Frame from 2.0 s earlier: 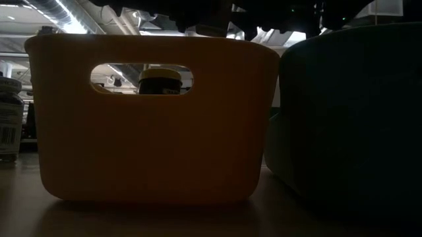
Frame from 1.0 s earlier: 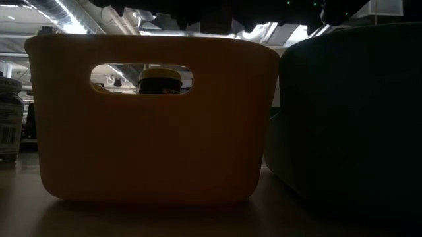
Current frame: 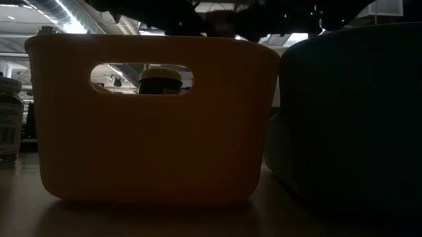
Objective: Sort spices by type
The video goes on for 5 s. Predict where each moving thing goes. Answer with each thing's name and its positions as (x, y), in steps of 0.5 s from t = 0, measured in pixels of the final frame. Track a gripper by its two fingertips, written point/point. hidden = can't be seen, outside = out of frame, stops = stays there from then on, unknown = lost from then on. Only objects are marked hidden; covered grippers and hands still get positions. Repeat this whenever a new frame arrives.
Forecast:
left gripper: (201, 43)/(165, 41) (208, 66)/(178, 66) (208, 66)/(178, 66) (208, 66)/(178, 66) (208, 66)/(178, 66) (208, 66)/(178, 66) (208, 66)/(178, 66) (205, 65)/(175, 64) (201, 63)/(170, 62) (197, 61)/(166, 60) (196, 61)/(165, 59)
right gripper: (254, 47)/(310, 46) (267, 79)/(310, 79) (280, 109)/(316, 109) (287, 132)/(320, 132) (287, 135)/(320, 135) (288, 135)/(317, 135) (290, 135)/(314, 135) (291, 129)/(314, 129) (292, 118)/(315, 118) (293, 107)/(316, 107) (293, 109)/(316, 109)

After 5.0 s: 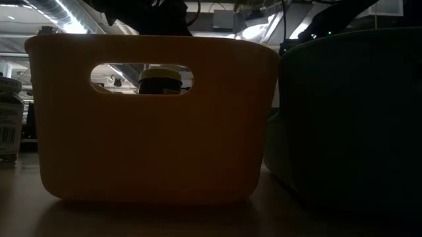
left gripper: (196, 61)/(165, 59) (196, 61)/(165, 59) (196, 61)/(165, 59) (191, 59)/(162, 58) (179, 58)/(152, 57) (178, 58)/(150, 57) (177, 58)/(149, 57) (135, 51)/(108, 49) (94, 44)/(67, 41) (57, 39)/(30, 40) (33, 44)/(3, 51)
right gripper: (293, 109)/(316, 109) (284, 122)/(307, 122) (280, 122)/(303, 122) (277, 95)/(300, 95) (260, 89)/(290, 89) (251, 109)/(280, 109) (247, 118)/(274, 118) (245, 110)/(272, 110) (242, 101)/(271, 101) (240, 94)/(270, 94) (239, 92)/(269, 92)

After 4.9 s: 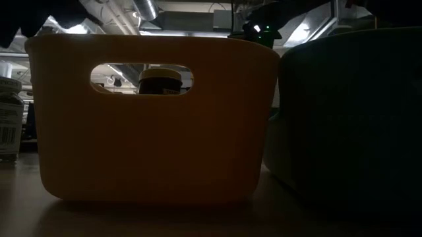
clear spice jar with barcode label: (7, 120) (7, 120) (7, 120) (7, 121) (7, 121) (11, 115) (13, 111) hidden hidden hidden hidden
left gripper: (32, 38)/(3, 47) (38, 66)/(0, 65) (33, 80)/(0, 79) (27, 94)/(0, 94) (21, 109)/(0, 109) (23, 115)/(0, 109) (37, 118)/(12, 107) (95, 107)/(72, 100) (153, 96)/(132, 93) (190, 98)/(170, 98) (188, 115)/(168, 115)
right gripper: (239, 92)/(269, 92) (239, 92)/(269, 92) (239, 92)/(269, 92) (239, 92)/(269, 92) (239, 92)/(269, 92) (247, 83)/(279, 83) (256, 75)/(289, 75) (268, 73)/(300, 73) (280, 71)/(310, 71) (287, 70)/(316, 70) (287, 79)/(316, 79)

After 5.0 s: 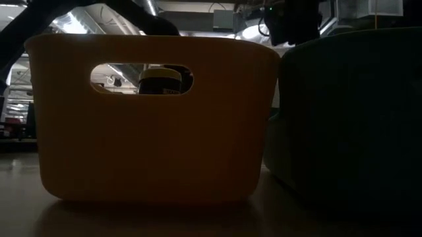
left gripper: (188, 115)/(168, 115) (188, 117)/(168, 117) (192, 116)/(164, 116) (192, 105)/(160, 105) (185, 76)/(154, 76) (153, 58)/(126, 58) (125, 65)/(100, 64) (127, 79)/(104, 74) (134, 79)/(107, 77) (136, 76)/(104, 76) (138, 72)/(100, 76)
right gripper: (287, 79)/(316, 79) (285, 82)/(315, 82) (285, 82)/(315, 82) (290, 80)/(320, 80) (303, 73)/(336, 73) (320, 74)/(353, 74) (321, 87)/(356, 87) (322, 102)/(354, 102) (313, 110)/(342, 110) (295, 95)/(321, 95) (278, 83)/(303, 83)

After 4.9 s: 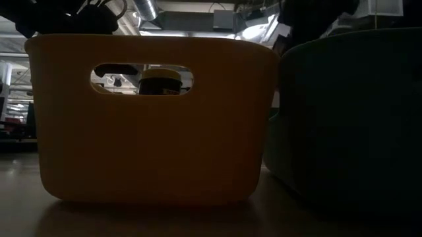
right gripper: (278, 82)/(303, 82) (273, 88)/(298, 88) (270, 101)/(296, 101) (269, 101)/(297, 101) (268, 91)/(299, 91) (267, 80)/(302, 80) (280, 72)/(317, 72) (301, 65)/(340, 65) (320, 59)/(359, 59) (320, 59)/(359, 59) (330, 63)/(376, 63)

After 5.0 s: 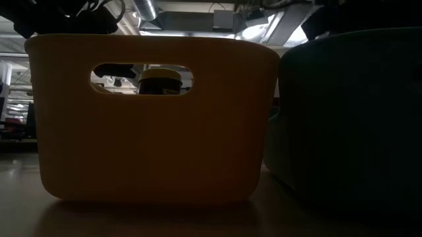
right gripper: (330, 63)/(376, 63) (341, 68)/(384, 68) (346, 80)/(383, 80) (349, 82)/(380, 82) (334, 67)/(364, 67) (294, 60)/(322, 60) (237, 63)/(260, 63) (231, 82)/(257, 82) (229, 91)/(254, 91) (228, 99)/(252, 99) (226, 106)/(251, 106)

